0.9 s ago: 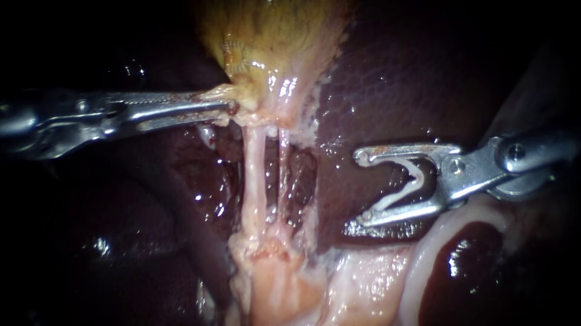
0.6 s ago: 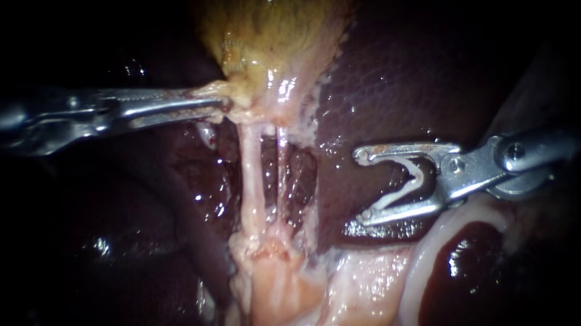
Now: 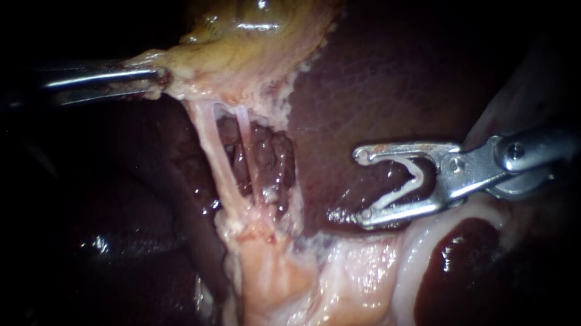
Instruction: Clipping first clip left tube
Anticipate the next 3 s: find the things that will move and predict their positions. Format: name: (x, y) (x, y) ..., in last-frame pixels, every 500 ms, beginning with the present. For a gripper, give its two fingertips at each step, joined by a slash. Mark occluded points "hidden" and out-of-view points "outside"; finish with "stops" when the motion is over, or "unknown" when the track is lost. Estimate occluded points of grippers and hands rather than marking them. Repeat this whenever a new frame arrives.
white surgical clip: (399, 184) (348, 198) (300, 206) (267, 204) (241, 214) (231, 232) (227, 240)
thick pale pink tube: (216, 158) (215, 161) (215, 161) (216, 162) (215, 166) (213, 175) (212, 178)
right gripper: (355, 155)/(358, 219) (302, 168)/(298, 236) (260, 179)/(253, 243) (232, 177)/(227, 238) (206, 188)/(201, 249) (192, 210)/(188, 268) (188, 227)/(186, 262)

